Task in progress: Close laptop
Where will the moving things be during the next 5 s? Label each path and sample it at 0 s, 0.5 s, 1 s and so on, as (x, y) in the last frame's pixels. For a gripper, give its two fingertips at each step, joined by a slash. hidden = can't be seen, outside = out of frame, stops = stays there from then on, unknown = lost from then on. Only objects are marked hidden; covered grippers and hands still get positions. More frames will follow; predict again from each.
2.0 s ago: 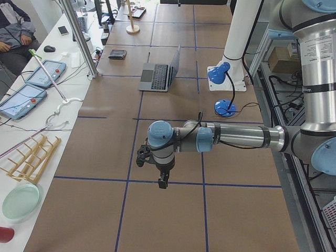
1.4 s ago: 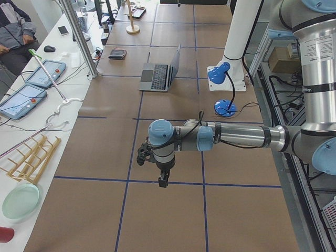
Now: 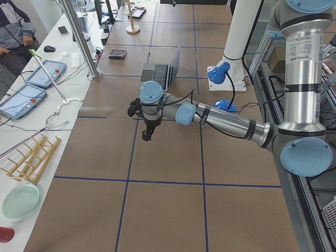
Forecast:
left gripper: (145, 141)/(148, 139) (158, 129)/(161, 127) (171, 117)/(173, 115) (179, 103)/(181, 102) (186, 89)/(188, 89) (186, 86)/(188, 85) (185, 82)/(187, 82) (180, 81)/(183, 81) (177, 80)/(179, 79) (174, 79)/(176, 78) (171, 78)/(173, 78)
right gripper: (174, 7)/(174, 6) (176, 18)/(177, 17) (178, 29)/(180, 28) (183, 38)/(185, 37) (187, 46)/(190, 46) (187, 48)/(189, 48) (186, 50)/(188, 50) (184, 49)/(186, 49) (180, 48)/(182, 48) (174, 47)/(176, 47) (170, 48)/(172, 48)

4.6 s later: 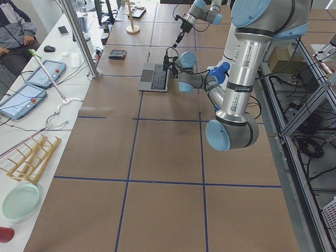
left gripper: (174, 78)/(176, 78) (170, 78)/(172, 78) (167, 78)/(169, 78) (162, 81)/(164, 80) (158, 84)/(160, 83) (156, 88)/(158, 88) (154, 91)/(156, 90) (153, 94)/(155, 93) (154, 101)/(156, 100) (152, 131)/(154, 129) (152, 160)/(154, 158)
right gripper: (173, 47)/(175, 47) (169, 48)/(171, 48) (165, 49)/(167, 49) (162, 51)/(164, 51) (159, 55)/(161, 55) (159, 59)/(161, 59) (159, 60)/(161, 60) (160, 56)/(162, 56) (162, 52)/(163, 51) (164, 35)/(165, 34) (167, 19)/(168, 18)

